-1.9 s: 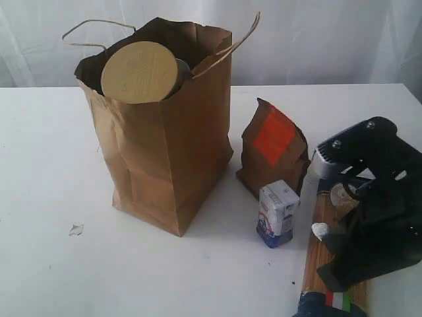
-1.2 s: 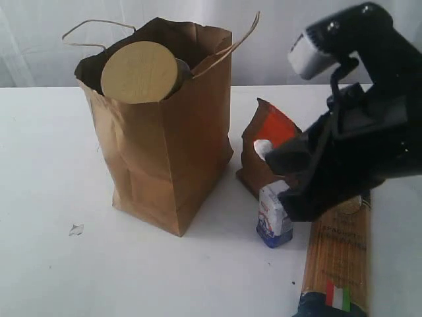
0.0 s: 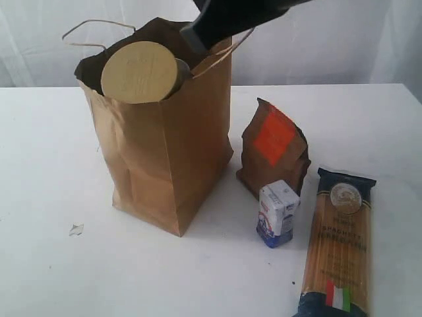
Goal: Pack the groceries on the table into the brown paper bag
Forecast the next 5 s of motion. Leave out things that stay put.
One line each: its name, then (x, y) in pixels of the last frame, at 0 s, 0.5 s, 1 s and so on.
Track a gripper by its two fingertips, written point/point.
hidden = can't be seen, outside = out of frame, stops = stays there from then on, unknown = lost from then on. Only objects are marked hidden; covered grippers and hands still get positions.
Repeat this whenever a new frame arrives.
black robot gripper: (194, 4)/(199, 0) (188, 10)/(193, 4) (179, 25)/(185, 17) (175, 29)/(183, 16) (178, 17)/(188, 5) outside (285, 15)/(289, 8) (289, 128)/(293, 121) (283, 212)/(293, 202) (262, 210)/(282, 192) (261, 210)/(282, 195)

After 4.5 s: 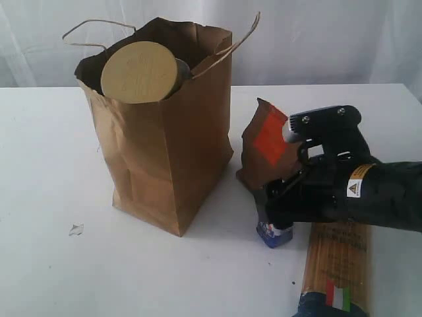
white and blue carton: (278, 214) (278, 215) (280, 195) (291, 109) hidden hidden (175, 26) hidden hidden hidden hidden
black robot gripper: (262, 210)/(282, 192) (261, 210)/(282, 195) (264, 189)/(285, 177) (267, 91)/(285, 82) (206, 30)/(222, 23) (147, 7)/(163, 0) (153, 23)/(174, 13) (158, 29)/(181, 18) (159, 33)/(183, 20) (177, 38)/(200, 24) (227, 47)/(240, 35)

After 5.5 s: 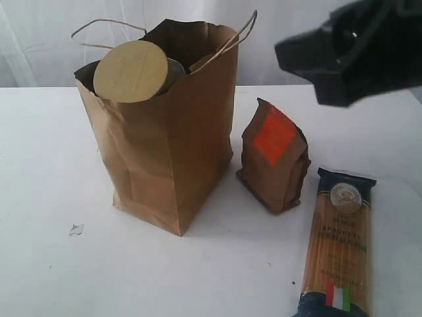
spaghetti packet: (340, 246) (340, 246) (340, 246) (340, 246) (340, 246) (340, 246) (339, 244) (357, 252) (367, 240) (362, 179) (359, 100)
black robot gripper: (276, 55)/(279, 46) (365, 128)/(368, 114) (365, 160)/(361, 140) (341, 165)/(341, 142) (326, 172)/(329, 149) (322, 181)/(324, 160) (313, 188)/(313, 168) (321, 197)/(321, 182) (327, 174)/(328, 163) (331, 113)/(334, 101) (336, 33)/(340, 21)

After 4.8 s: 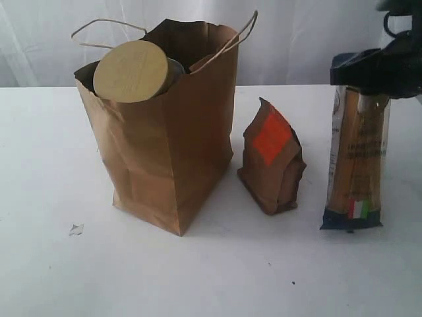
spaghetti packet: (357, 142) (348, 58) (305, 7) (269, 1) hidden hidden hidden (193, 7) (181, 15) (183, 26) (184, 36)
jar with gold lid: (144, 89) (144, 89) (144, 89) (144, 89) (144, 89) (144, 89) (144, 89) (144, 89) (143, 89) (134, 89) (130, 88)
black robot gripper: (333, 78)/(336, 65) (338, 13)/(341, 2) outside outside outside outside outside outside outside outside outside

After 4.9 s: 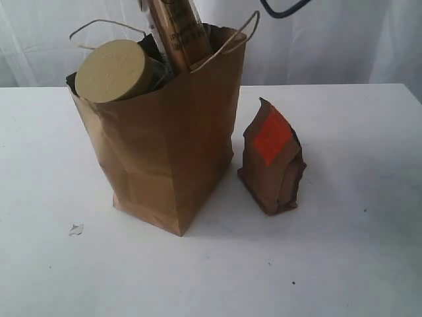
spaghetti packet: (183, 34) (189, 46) (194, 63) (198, 84) (200, 102) (199, 108) stops
jar with gold lid: (130, 88) (130, 87) (128, 86) (124, 85) (120, 85) stops
black robot gripper: outside (132, 1)/(148, 0) (137, 11)/(152, 6) (147, 28)/(158, 16) (159, 47)/(168, 29) (160, 42)/(169, 19) outside outside outside (326, 54)/(326, 41) (324, 153)/(325, 137)

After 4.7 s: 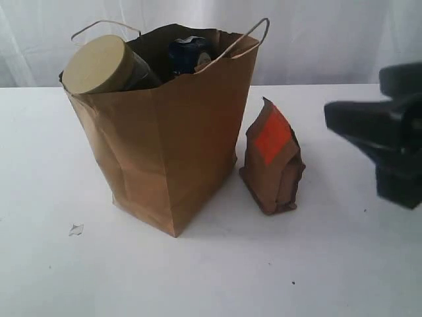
brown pouch with orange label: (272, 159) (272, 159) (272, 159) (272, 159) (272, 159) (273, 157) (276, 150) (302, 107) (330, 47) hidden hidden
black robot gripper: (327, 120)/(327, 108) (322, 170)/(324, 152) (310, 205)/(315, 182) (263, 152)/(281, 129) (245, 140)/(269, 121) (243, 135)/(268, 121) (244, 126)/(272, 116) (269, 81)/(301, 72) (295, 42)/(330, 32) outside outside

